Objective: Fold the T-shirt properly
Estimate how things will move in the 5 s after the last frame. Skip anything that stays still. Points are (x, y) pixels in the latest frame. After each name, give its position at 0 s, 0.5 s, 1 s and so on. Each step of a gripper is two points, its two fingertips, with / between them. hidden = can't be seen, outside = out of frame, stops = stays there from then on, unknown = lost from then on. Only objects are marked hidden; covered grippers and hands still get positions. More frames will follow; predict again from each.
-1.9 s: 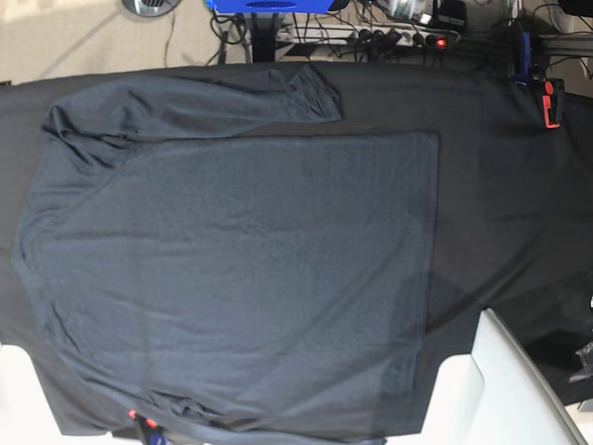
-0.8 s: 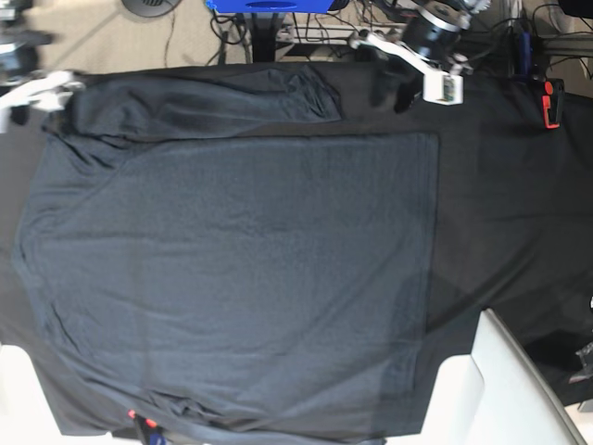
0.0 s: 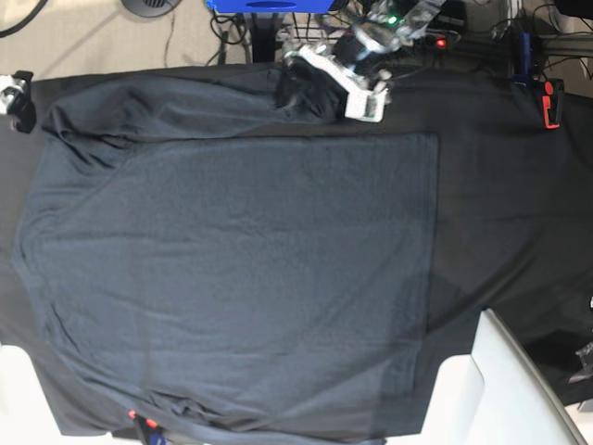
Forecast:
dark blue long-sleeved T-shirt: (226, 261) (226, 261) (226, 261) (226, 261) (227, 268) (229, 274) (231, 278) (233, 282) stops
robot's left gripper: (331, 118)/(283, 107) (299, 107)/(298, 107) (303, 118)/(302, 118) (302, 118)/(301, 118) (331, 125)/(330, 125) (324, 168)/(323, 168) (355, 219)/(354, 219) (366, 265)/(365, 265) (335, 291)/(333, 291) (318, 330)/(316, 329) (319, 354)/(317, 354)
robot's right gripper: (23, 135)/outside (29, 136)/(2, 124) (49, 140)/(23, 127) (50, 131)/(45, 128) (53, 127)/(52, 126) (45, 174)/(44, 174) (80, 216)/(79, 216) (73, 223)/(72, 222) (69, 228)/(68, 228) stops

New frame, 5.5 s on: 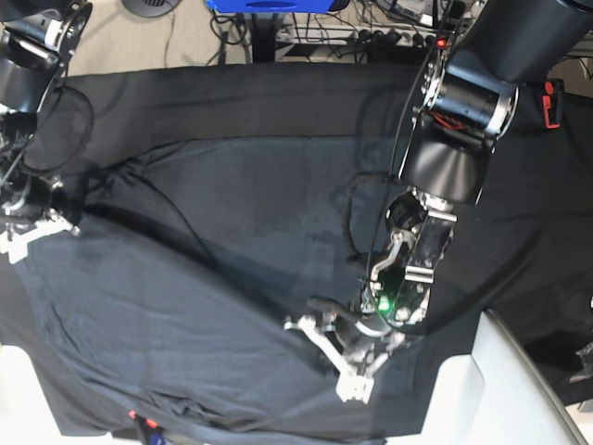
dark blue long-sleeved T-shirt: (233, 284) (233, 284) (233, 284) (233, 284) (233, 284) (233, 284) (233, 284) (233, 284) (233, 284) (232, 277) (232, 260)
robot's left gripper: (328, 363)/(326, 363) (366, 391)/(307, 387) (420, 260)/(390, 258) (447, 147)/(447, 147) (461, 117)/(427, 134) (442, 107)/(405, 126) (454, 144)/(416, 166) (432, 158)/(420, 166) (421, 158)/(420, 159) (440, 161)/(439, 161) (448, 155)/(448, 155)
robot's right gripper: (72, 228)/(71, 228) (68, 266)/(42, 243) (28, 213)/(10, 187) (42, 212)/(32, 182) (45, 213)/(42, 197) (50, 200)/(50, 199) (51, 198)/(51, 197) (51, 198)/(51, 197) (50, 198)/(50, 198) (38, 187)/(37, 187) (30, 176)/(30, 175)

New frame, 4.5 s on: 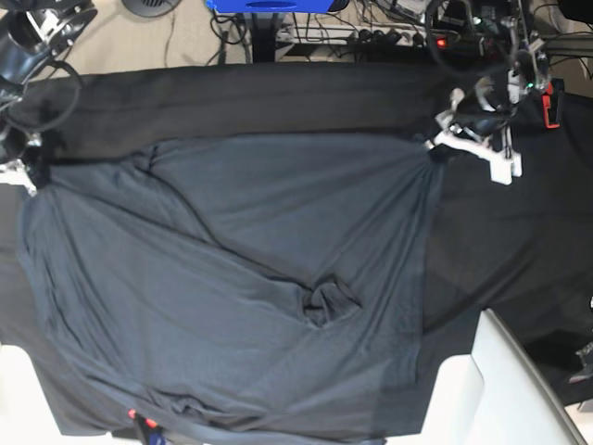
dark blue long-sleeved T-shirt: (232, 277) (232, 260) (233, 251) (235, 259) (234, 273) (233, 280) (233, 282) stops
robot's left gripper: (440, 161)/(439, 161) (448, 155)/(448, 155) (454, 134)/(453, 134) (441, 185)/(441, 185) (433, 204)/(432, 205) (429, 211)/(429, 212) (440, 230)/(439, 230) (437, 234)/(437, 235) (436, 245)/(426, 254) (463, 264)/(453, 273) (470, 171)/(441, 175)
robot's right gripper: (38, 187)/(37, 187) (30, 176)/(30, 175) (37, 145)/(37, 144) (49, 207)/(49, 206) (42, 216)/(42, 215) (40, 225)/(40, 224) (46, 228)/(46, 227) (44, 230)/(44, 229) (50, 255)/(41, 233) (36, 290)/(27, 270) (22, 191)/(16, 171)

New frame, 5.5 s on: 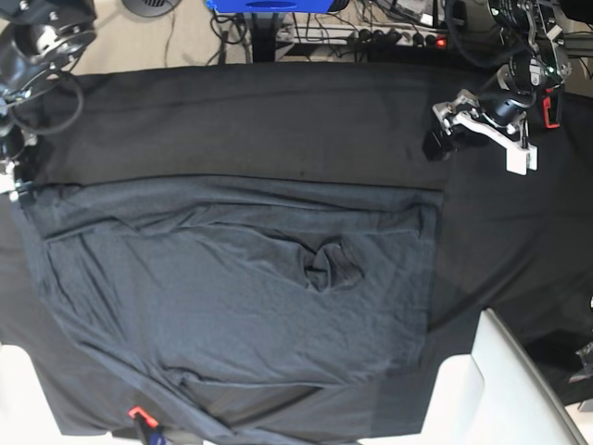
dark blue long-sleeved T-shirt: (232, 285) (232, 285) (232, 285) (232, 285) (232, 285) (232, 285) (232, 285) (235, 279) (237, 265) (238, 232) (239, 209)
robot's left gripper: (474, 146)/(435, 158) (473, 145)/(435, 157) (477, 162)/(447, 185) (462, 191)/(438, 218) (441, 200)/(416, 227) (429, 200)/(425, 203) (432, 207)/(431, 208) (451, 199)/(450, 200) (455, 172)/(454, 173) (460, 134)/(459, 135) (465, 107)/(464, 107)
robot's right gripper: (24, 201)/(23, 180) (23, 220)/(24, 202) (30, 207)/(30, 205) (30, 207)/(30, 206) (30, 207)/(30, 205) (30, 207)/(30, 206) (30, 207)/(30, 206) (24, 204)/(24, 203) (19, 187)/(19, 185) (16, 154)/(15, 152) (17, 129)/(17, 128)

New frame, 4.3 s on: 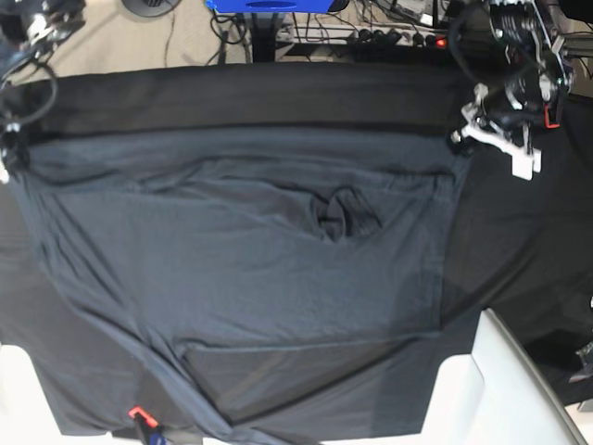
dark blue long-sleeved T-shirt: (237, 242) (238, 218) (239, 204) (239, 204) (239, 202) (239, 202) (239, 202) (239, 202) (239, 202) (243, 201) (247, 200)
robot's left gripper: (460, 152)/(459, 153) (466, 111)/(465, 111) (466, 107)/(464, 107) (466, 106)/(465, 107) (484, 100)/(452, 115) (560, 94)/(523, 116) (562, 136)/(526, 158) (560, 137)/(525, 158) stops
robot's right gripper: (16, 170)/(16, 169) (17, 135)/(17, 133) (20, 126)/(19, 125) (20, 126)/(19, 125) (6, 136)/(1, 110) outside (41, 256)/(20, 240) (45, 246)/(30, 234) (43, 236)/(42, 236) (39, 227)/(38, 227) (44, 186)/(43, 186)

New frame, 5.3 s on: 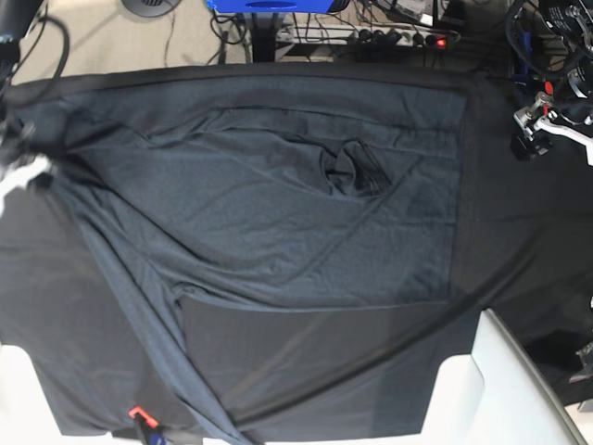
dark blue long-sleeved T-shirt: (247, 200) (248, 200) (248, 200) (247, 200) (245, 201) (244, 201) (244, 201) (244, 201) (243, 198) (241, 194) (240, 189)
robot's left gripper: (558, 136)/(523, 158) (558, 136)/(523, 158) (558, 135)/(523, 156) (553, 130)/(520, 152) (531, 153)/(493, 170) (498, 220)/(455, 232) (462, 264)/(423, 282) (449, 269)/(423, 280) (445, 259)/(444, 259) (458, 245)/(457, 245) (486, 216)/(464, 223)
robot's right gripper: (44, 192)/(41, 191) (82, 258)/(55, 242) (100, 264)/(72, 250) (114, 260)/(101, 253) (99, 270)/(97, 270) (85, 282)/(84, 282) stops

